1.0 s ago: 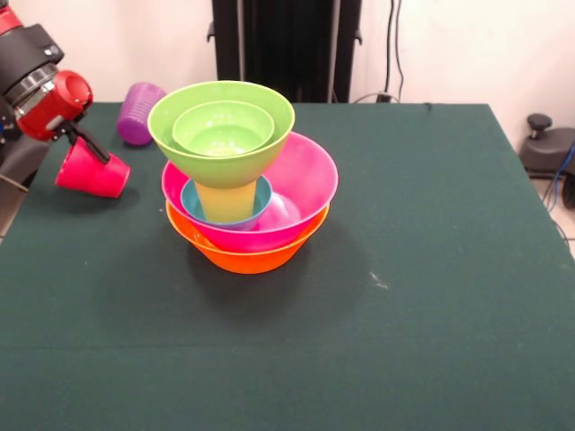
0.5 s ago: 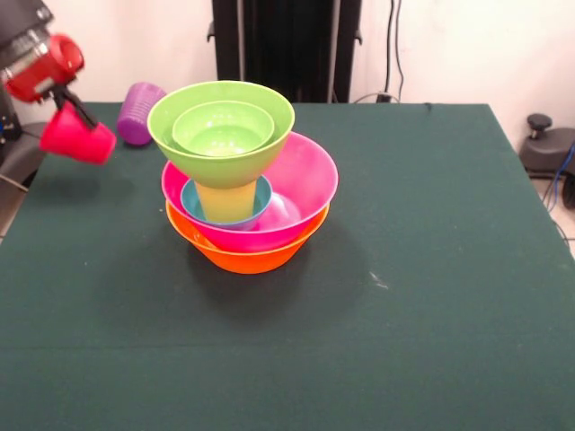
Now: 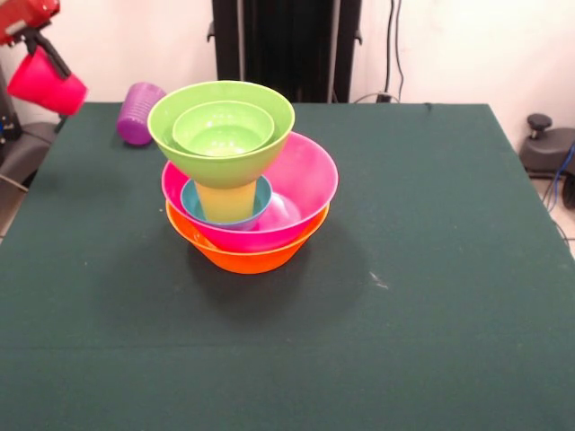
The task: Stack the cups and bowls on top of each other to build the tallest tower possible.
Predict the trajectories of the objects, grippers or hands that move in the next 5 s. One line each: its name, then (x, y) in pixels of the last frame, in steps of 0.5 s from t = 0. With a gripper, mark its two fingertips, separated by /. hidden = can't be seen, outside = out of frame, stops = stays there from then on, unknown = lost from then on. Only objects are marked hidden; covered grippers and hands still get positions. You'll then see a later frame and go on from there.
red cup: (47, 83) (46, 51) (60, 25) (100, 2) (145, 7) (167, 26) (162, 32) (164, 28) (186, 41) (199, 64) (187, 73)
large green bowl: (221, 133) (221, 133) (221, 133) (221, 133) (221, 133) (221, 133) (221, 133) (221, 133) (221, 131) (218, 123) (209, 111)
yellow cup: (226, 194) (226, 194) (226, 194) (226, 194) (226, 194) (226, 194) (226, 194) (226, 194) (225, 192) (224, 184) (223, 171)
small teal bowl: (226, 204) (226, 204) (226, 204) (226, 204) (226, 204) (226, 204) (226, 204) (226, 204) (226, 203) (226, 198) (226, 190)
gripper: (66, 78)/(66, 78) (67, 50)/(67, 50) (82, 26)/(82, 26) outside (172, 0)/(172, 0) (196, 42)/(196, 42) (184, 47)/(184, 47) (184, 38)/(184, 38) (218, 54)/(218, 54) (227, 83)/(227, 83) (210, 91)/(210, 91)

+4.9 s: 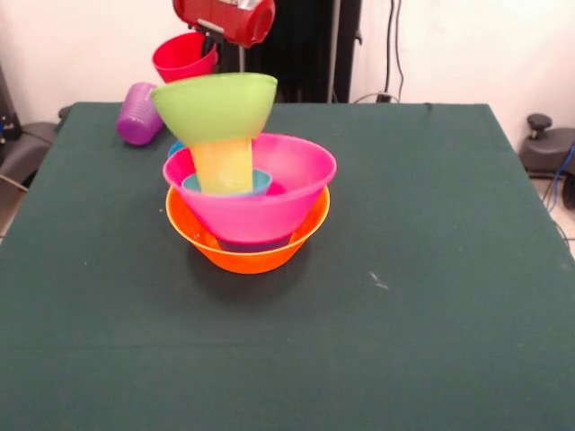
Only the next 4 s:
red cup: (190, 75) (174, 68) (172, 67) (175, 68) (182, 92) (189, 111) (183, 118) (186, 122) (201, 119)
large green bowl: (215, 107) (189, 126) (193, 124) (190, 126) (197, 123) (198, 127) (193, 135) (195, 139) (203, 136)
yellow cup: (223, 171) (224, 174) (226, 175) (225, 176) (229, 176) (229, 177) (226, 179) (230, 180) (236, 183)
small teal bowl: (226, 190) hidden (241, 195) stops
gripper: (215, 92)/(215, 92) (199, 87)/(199, 87) (196, 86)/(196, 86) (200, 86)/(200, 86) (203, 104)/(203, 104) (212, 130)/(212, 130) (209, 137)/(209, 137) (212, 144)/(212, 144) (230, 158)/(206, 144)

